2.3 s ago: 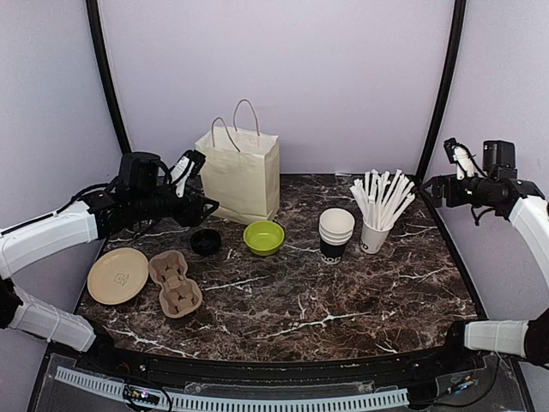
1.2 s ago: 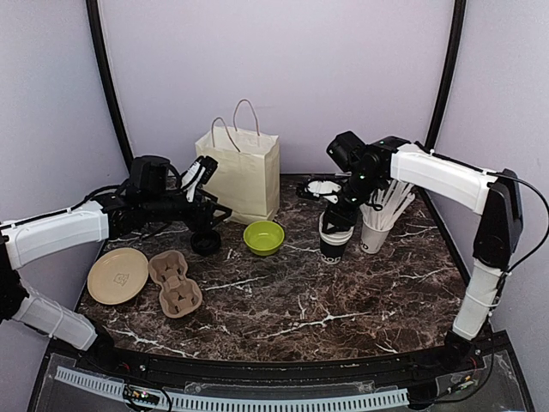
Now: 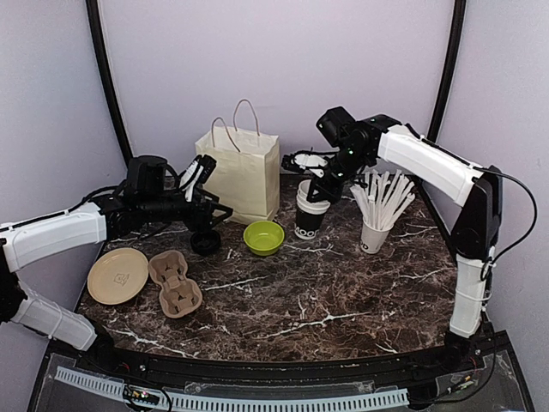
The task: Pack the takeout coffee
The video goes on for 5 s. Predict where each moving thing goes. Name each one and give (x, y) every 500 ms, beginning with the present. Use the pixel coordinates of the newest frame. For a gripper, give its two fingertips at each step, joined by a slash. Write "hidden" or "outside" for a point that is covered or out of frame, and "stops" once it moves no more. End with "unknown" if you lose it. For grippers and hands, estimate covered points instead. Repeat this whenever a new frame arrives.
black paper coffee cup: (311, 204) (316, 207) (319, 202) (322, 192) (315, 223) (294, 269) (288, 277) stops
robot's left gripper: (219, 201)/(232, 212) (240, 200)/(259, 198) (266, 211)/(281, 200) (248, 187)/(266, 180) (208, 175)/(236, 179) (191, 178)/(222, 186) (189, 181)/(219, 190) (191, 188)/(218, 198) (207, 217)/(223, 223) (208, 238)/(220, 243) (210, 242)/(220, 247)
robot's right gripper: (311, 199)/(311, 199) (315, 213)/(315, 212) (318, 199)/(318, 199) (314, 189)/(314, 188) (317, 223)/(317, 222) (288, 274)/(288, 274) (287, 282)/(287, 281) (291, 293)/(285, 275) (341, 265)/(342, 252) (346, 268)/(348, 256) (345, 267)/(347, 256)

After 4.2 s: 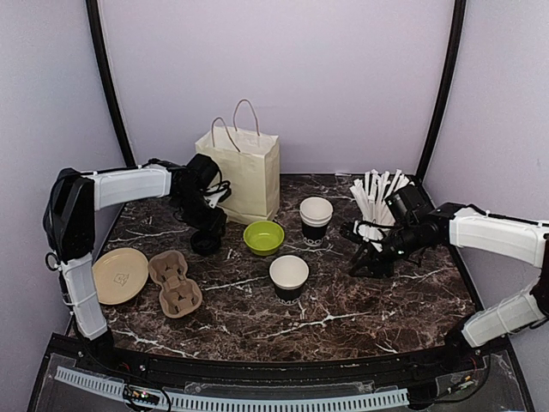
black cup lid: (205, 241) (205, 241) (205, 241) (205, 241) (203, 240) (208, 222) (203, 218) (206, 214) (209, 217) (213, 217) (219, 204)
black cup lid: (206, 243) (206, 243) (206, 243) (206, 243) (204, 242) (209, 224) (203, 220) (207, 216) (210, 219) (214, 219) (221, 206)
robot's left gripper: (209, 229)/(223, 235) (207, 239)/(220, 244) (212, 244)/(220, 248) (214, 245)/(219, 247) (214, 243)/(217, 245) (217, 221)/(220, 222) (214, 222)/(216, 222) (222, 214)/(223, 214) (219, 214)/(220, 214) (221, 218)/(222, 217) (223, 202)/(224, 201)
robot's right gripper: (350, 273)/(352, 262) (345, 267)/(347, 256) (345, 268)/(347, 257) (344, 269)/(346, 258) (344, 270)/(346, 259) (343, 273)/(345, 262) (343, 273)/(344, 263) (342, 273)/(343, 263) (342, 271)/(343, 262) (317, 240)/(318, 228) (261, 217)/(269, 202)

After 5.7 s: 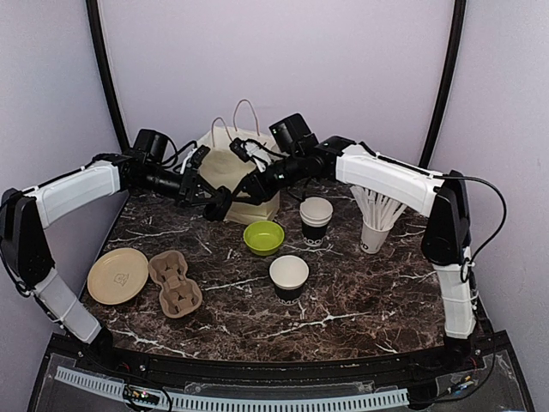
black cup lid: (217, 203) (216, 209) (210, 203) (219, 183) (241, 214) (265, 272) stops
black cup lid: (220, 205) (219, 212) (238, 271) (239, 274) (238, 279) (235, 286) stops
robot's left gripper: (220, 199)/(221, 199) (220, 204)/(220, 204) (216, 199)/(217, 199) (222, 179)/(222, 179) (234, 168)/(234, 167) (226, 192)/(231, 190) (227, 239)/(244, 250) (246, 258)/(262, 275) (255, 259)/(277, 275) stops
robot's right gripper: (232, 199)/(242, 190) (227, 199)/(238, 193) (230, 210)/(241, 204) (249, 198)/(257, 176) (244, 193)/(254, 167) (280, 207)/(288, 184) (340, 225)/(344, 202) (349, 228)/(355, 205) stops

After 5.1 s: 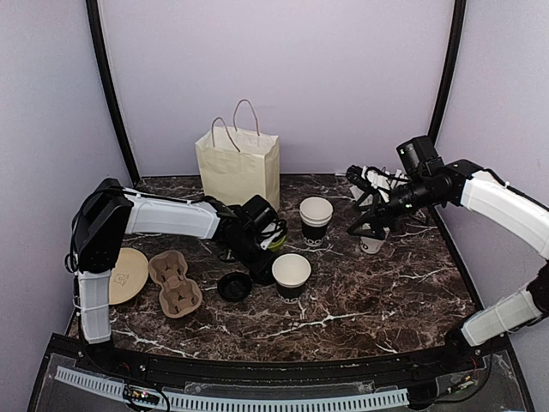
black cup lid: (264, 271) (257, 242) (278, 247) (287, 259) (291, 266) (293, 266) (295, 267) (297, 268) (296, 267) stops
robot's left gripper: (256, 262)/(274, 275) (244, 238)/(263, 253) (269, 233)/(283, 253) (282, 252)/(293, 274) (284, 254)/(294, 275) (287, 254)/(297, 275) (290, 254)/(300, 276) (291, 256)/(301, 278) (291, 251)/(301, 274) (289, 248)/(302, 277) (281, 228)/(297, 261)
robot's right gripper: (349, 231)/(355, 209) (349, 232)/(354, 210) (348, 250)/(351, 231) (349, 263)/(352, 245) stops

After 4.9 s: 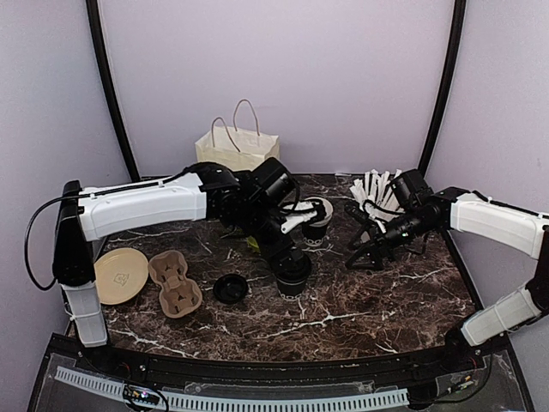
robot's left gripper: (284, 236)/(300, 268) (250, 223)/(270, 235) (257, 248)/(267, 246) (265, 253)/(274, 250) (267, 262)/(276, 259) (265, 263)/(275, 261) (264, 261)/(273, 259) (273, 267)/(281, 267) (272, 250)/(283, 250) (267, 243)/(279, 243) (270, 250)/(280, 250)
robot's right gripper: (348, 265)/(350, 247) (331, 244)/(335, 236) (317, 258)/(320, 255) (313, 258)/(316, 256) (311, 260)/(314, 258) (308, 260)/(312, 258) (302, 249)/(307, 247) (304, 252)/(309, 247) (307, 260)/(313, 253) (318, 271)/(323, 261) (314, 268)/(319, 262)

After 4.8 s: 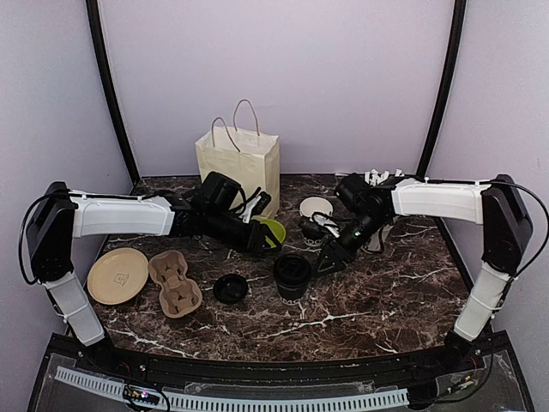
robot's left gripper: (270, 249)/(280, 249) (266, 252)/(277, 252) (264, 260)/(274, 258) (268, 262)/(278, 259) (268, 264)/(278, 262) (267, 271)/(275, 269) (269, 264)/(278, 263) (266, 243)/(277, 243) (233, 194)/(260, 210) (201, 184)/(232, 202) (194, 175)/(227, 191)
robot's right gripper: (314, 275)/(319, 268) (317, 258)/(324, 252) (317, 262)/(323, 258) (314, 266)/(320, 263) (314, 268)/(319, 266) (313, 269)/(320, 269) (313, 267)/(319, 264) (313, 260)/(319, 254) (314, 243)/(316, 221) (299, 271)/(295, 238) (298, 278)/(294, 251)

